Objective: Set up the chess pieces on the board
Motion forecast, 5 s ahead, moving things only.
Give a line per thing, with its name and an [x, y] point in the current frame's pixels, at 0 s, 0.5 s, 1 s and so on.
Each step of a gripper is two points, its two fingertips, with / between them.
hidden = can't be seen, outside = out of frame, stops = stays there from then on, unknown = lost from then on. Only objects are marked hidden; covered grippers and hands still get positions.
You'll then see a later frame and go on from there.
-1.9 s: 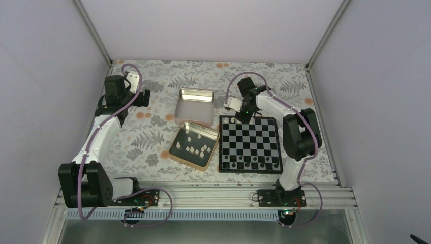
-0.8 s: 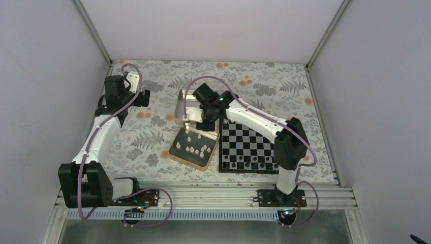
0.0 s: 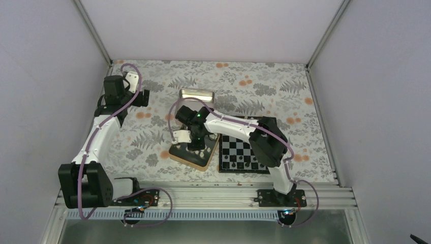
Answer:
white chess bishop: [192, 149] hidden hidden hidden hidden hidden [258, 121] [258, 121] [258, 121] [258, 121] hidden
robot's right gripper: [192, 151]/[192, 145] [192, 151]/[192, 146] [192, 148]/[192, 147] [218, 109]/[218, 107] [265, 115]/[266, 114] [261, 120]/[262, 119] [260, 119]/[261, 118] [260, 119]/[261, 118] [259, 121]/[261, 118] [251, 104]/[255, 98] [202, 123]/[203, 115]

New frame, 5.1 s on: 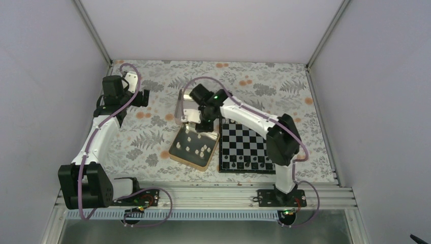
robot's right gripper: [198, 132]/[198, 125] [185, 147]/[184, 140] [180, 148]/[180, 140] [180, 148]/[180, 141] [180, 149]/[180, 141] [178, 146]/[178, 141] [178, 143]/[178, 143] [181, 136]/[181, 135] [231, 97]/[232, 97] [267, 112]/[267, 111] [265, 117]/[266, 117]

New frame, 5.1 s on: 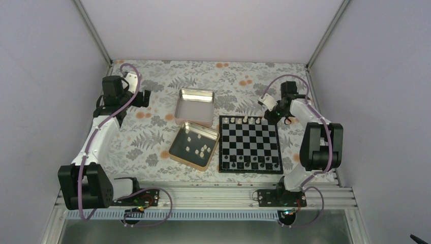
robot's right gripper: [266, 117]/[266, 117] [267, 119]/[267, 118] [266, 120]/[266, 119] [267, 120]/[268, 119] [265, 119]/[270, 114] [220, 106]/[223, 98] [200, 136]/[200, 129] [205, 159]/[205, 152] [203, 157]/[202, 151] stops

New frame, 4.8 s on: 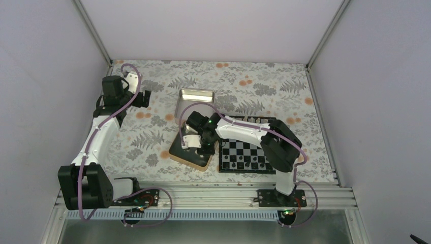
white chess rook: hidden [202, 154] [202, 154] hidden hidden hidden hidden [272, 122] stops
robot's right gripper: [201, 155]/[201, 150] [201, 155]/[201, 151] [201, 154]/[201, 152] [198, 146]/[198, 145] [234, 107]/[235, 105] [270, 115]/[270, 114] [277, 119]/[278, 118] [273, 120]/[274, 120] stops

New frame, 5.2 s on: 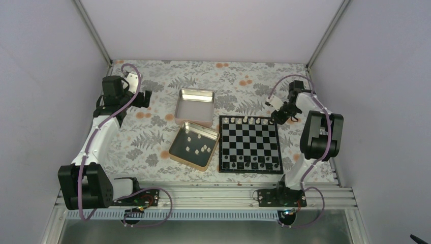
robot's right gripper: [272, 121]/[275, 118] [260, 107]/[264, 101] [207, 124]/[208, 117] [193, 150]/[193, 144] [192, 151]/[192, 145] [190, 151]/[189, 145] [187, 148]/[187, 145] [188, 146]/[188, 145] [214, 115]/[214, 114] [225, 125]/[225, 125] [227, 125]/[227, 125]

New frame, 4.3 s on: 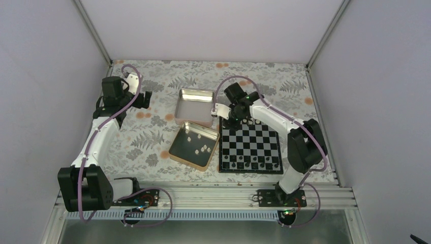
robot's right gripper: [225, 125]/[225, 124] [227, 127]/[227, 126] [227, 125]/[227, 125] [225, 126]/[227, 121] [198, 123]/[199, 117] [192, 141]/[192, 136] [190, 141]/[190, 136] [189, 138]/[189, 137] [193, 131]/[193, 131] [234, 117]/[234, 116] [233, 125]/[234, 124]

